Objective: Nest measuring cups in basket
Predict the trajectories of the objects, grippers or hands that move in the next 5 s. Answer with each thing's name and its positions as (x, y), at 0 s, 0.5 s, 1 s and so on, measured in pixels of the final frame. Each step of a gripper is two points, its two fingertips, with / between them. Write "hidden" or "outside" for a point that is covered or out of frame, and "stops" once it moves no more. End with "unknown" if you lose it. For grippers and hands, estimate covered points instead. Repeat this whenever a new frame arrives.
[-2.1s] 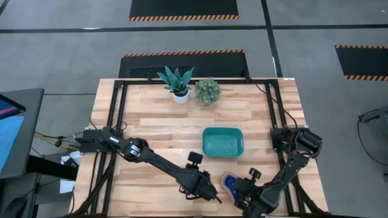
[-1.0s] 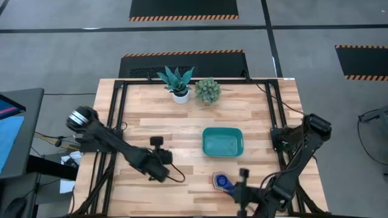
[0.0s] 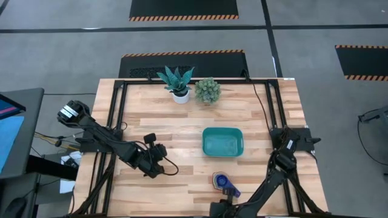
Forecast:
stack of nested measuring cups: (224, 183) (224, 182) (224, 181) (224, 180) (225, 175) (226, 172) (227, 168) stops
robot's right gripper: (219, 204)/(219, 203) (223, 190)/(223, 190) (220, 195)/(220, 195) (222, 188)/(222, 188) (221, 183)/(221, 182) (224, 180)/(224, 180) (230, 178)/(230, 177) (226, 191)/(226, 190) (228, 184)/(228, 182) (231, 184)/(230, 173) (223, 184)/(222, 172)

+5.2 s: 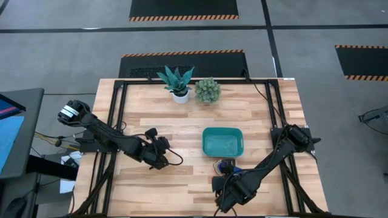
stack of nested measuring cups: (227, 168) (227, 168) (226, 167) (226, 166) (225, 167) (223, 168) (223, 168) (226, 171) (227, 172) (227, 167) (224, 156)
robot's right gripper: (222, 183)/(222, 171) (222, 179)/(223, 167) (223, 178)/(224, 167) (221, 180)/(221, 169) (221, 178)/(222, 172) (221, 178)/(221, 173) (221, 179)/(222, 174) (224, 180)/(224, 175) (224, 179)/(225, 174) (225, 177)/(225, 172) (220, 159)/(220, 155)

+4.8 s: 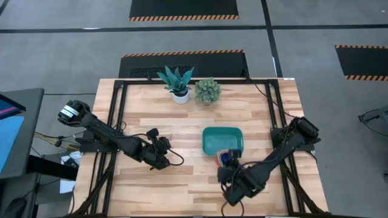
stack of nested measuring cups: (226, 160) (222, 150) (221, 145) (220, 144) (222, 144) stops
robot's left gripper: (170, 146)/(170, 146) (170, 146)/(170, 146) (169, 146)/(169, 146) (169, 146)/(169, 146) (169, 146)/(169, 146) (164, 158)/(164, 158) (157, 159)/(157, 159) (150, 147)/(150, 147) (150, 140)/(150, 140) stops
robot's right gripper: (223, 168)/(224, 163) (218, 155)/(217, 150) (217, 153)/(217, 148) (218, 153)/(218, 147) (221, 155)/(221, 145) (226, 168)/(225, 157) (242, 193)/(235, 182) (251, 178)/(244, 169) (249, 158)/(243, 149) (250, 149)/(245, 140) (250, 149)/(244, 140)

